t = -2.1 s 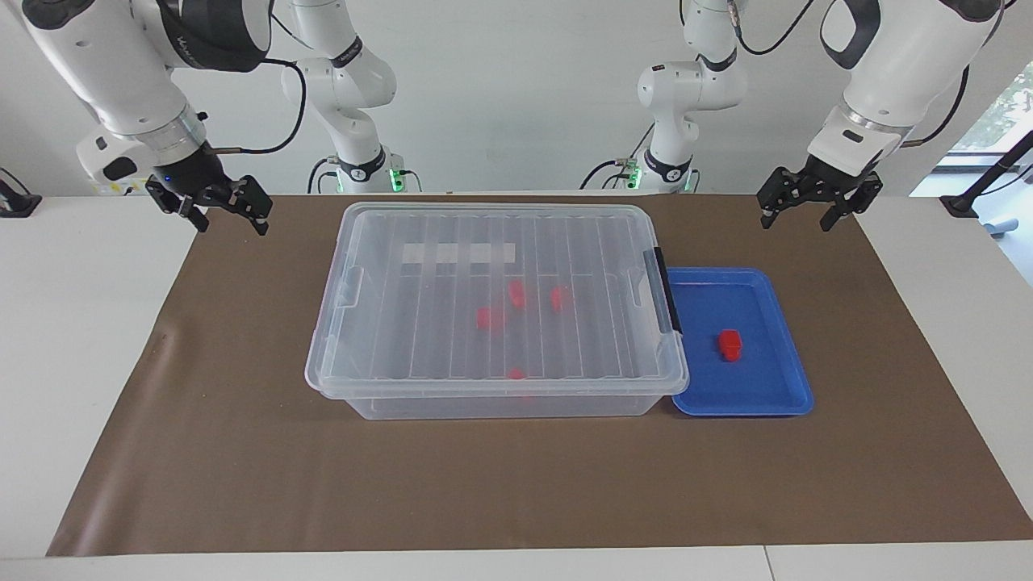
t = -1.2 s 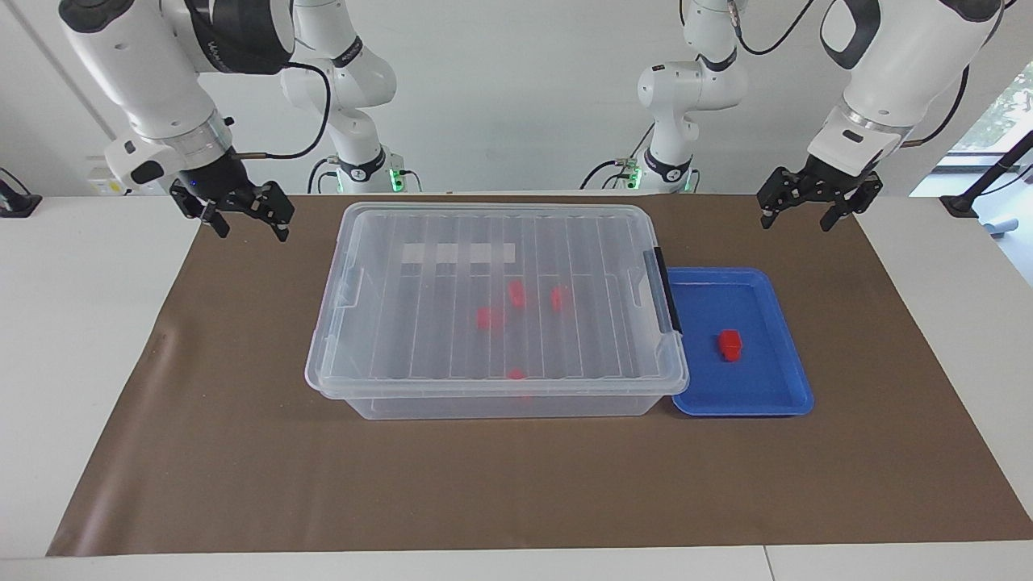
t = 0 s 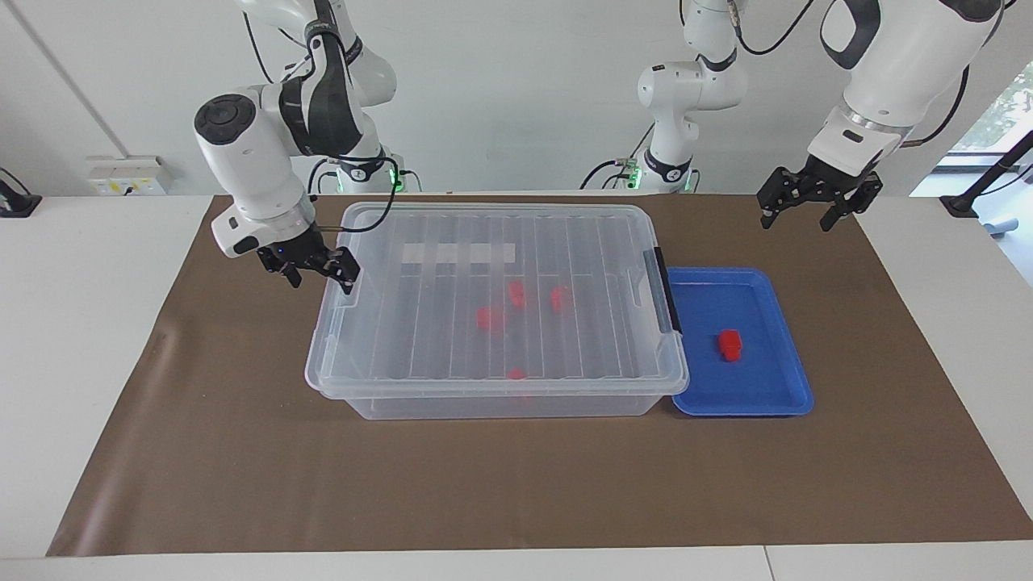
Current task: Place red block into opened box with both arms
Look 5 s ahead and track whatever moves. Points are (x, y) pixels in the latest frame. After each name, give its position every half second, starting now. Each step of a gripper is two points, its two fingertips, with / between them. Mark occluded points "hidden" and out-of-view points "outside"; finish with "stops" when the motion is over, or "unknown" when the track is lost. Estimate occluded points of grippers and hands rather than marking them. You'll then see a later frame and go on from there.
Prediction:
clear plastic lid: (497, 295) (493, 295) (453, 294) (411, 294) (386, 293) (369, 292) (358, 292) stops
red block: (730, 344) (730, 344) (730, 344) (730, 344) (730, 344) (730, 344) (731, 345) (739, 336) (713, 289) (640, 304) (597, 336)
robot's left gripper: (772, 223)/(827, 224) (774, 224)/(829, 225) (760, 263)/(813, 263) (732, 298)/(779, 299) (718, 333)/(762, 334) (714, 339)/(757, 339) (720, 346)/(748, 346) (731, 338)/(747, 338) (703, 289)/(722, 288) (611, 297)/(628, 296) (589, 340)/(605, 339)
robot's right gripper: (299, 285)/(347, 291) (285, 287)/(333, 292) (243, 290)/(292, 291) (201, 288)/(251, 286) (178, 287)/(229, 285) (157, 286)/(209, 285) (149, 285)/(201, 284) (157, 274)/(211, 273) (209, 251)/(265, 251) (236, 239)/(293, 239) (237, 238)/(293, 237)

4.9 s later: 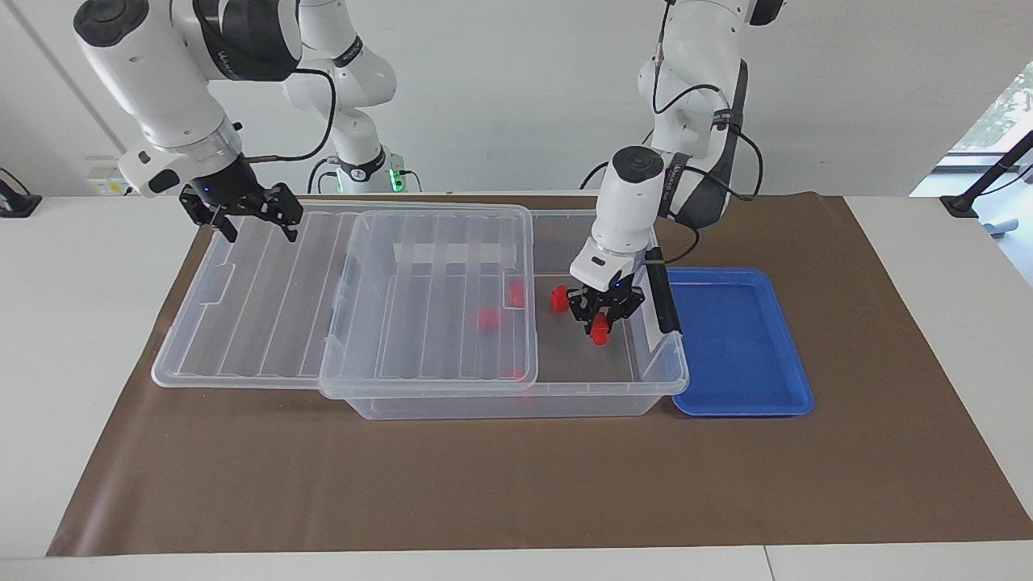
clear plastic lid: (358, 292) (358, 292) (358, 292) (358, 292) (358, 292) (358, 292) (358, 292) (380, 294) (420, 294) (461, 295) (488, 295)
red block: (599, 329) (592, 357) stops
robot's left gripper: (590, 332)/(607, 331) (583, 360)/(599, 359) (574, 360)/(611, 358) (591, 319)/(638, 315) (651, 299)/(701, 294) (728, 289)/(779, 290) (762, 265)/(817, 267) (776, 242)/(832, 245) (778, 234)/(832, 236) (772, 228)/(826, 231) (771, 227)/(826, 231)
robot's right gripper: (235, 238)/(292, 237) (236, 239)/(293, 235) (235, 239)/(292, 235) (219, 242)/(259, 238) (161, 259)/(162, 259) (154, 285)/(154, 285) (172, 291)/(173, 291) (207, 298)/(207, 298) (247, 302)/(247, 302) (285, 302)/(286, 302) (312, 301)/(312, 301)

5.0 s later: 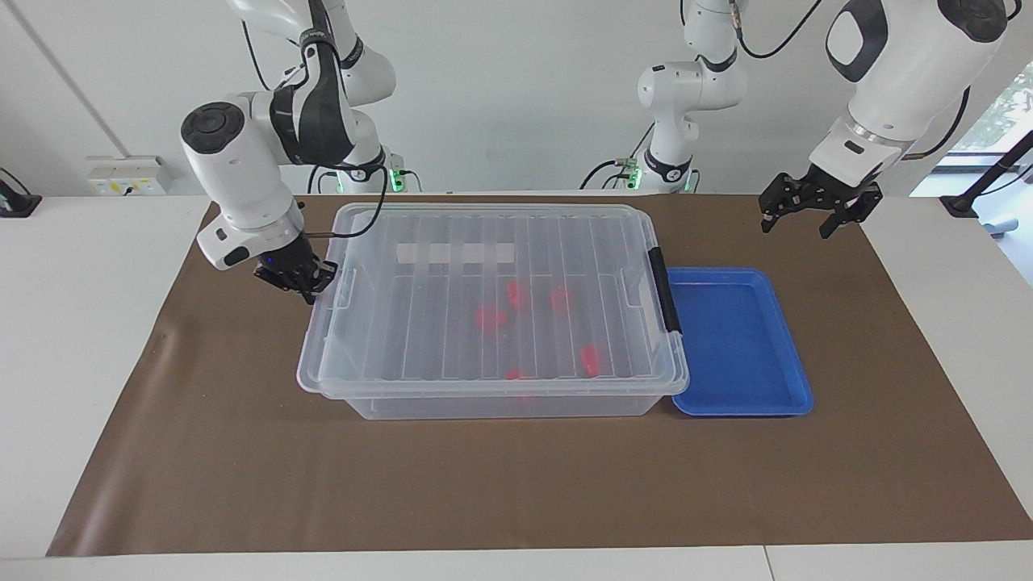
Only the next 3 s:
robot's right gripper: (312, 301)/(313, 301) (321, 300)/(322, 300) (312, 291)/(316, 292) (224, 253)/(270, 254) (196, 228)/(253, 228) stops

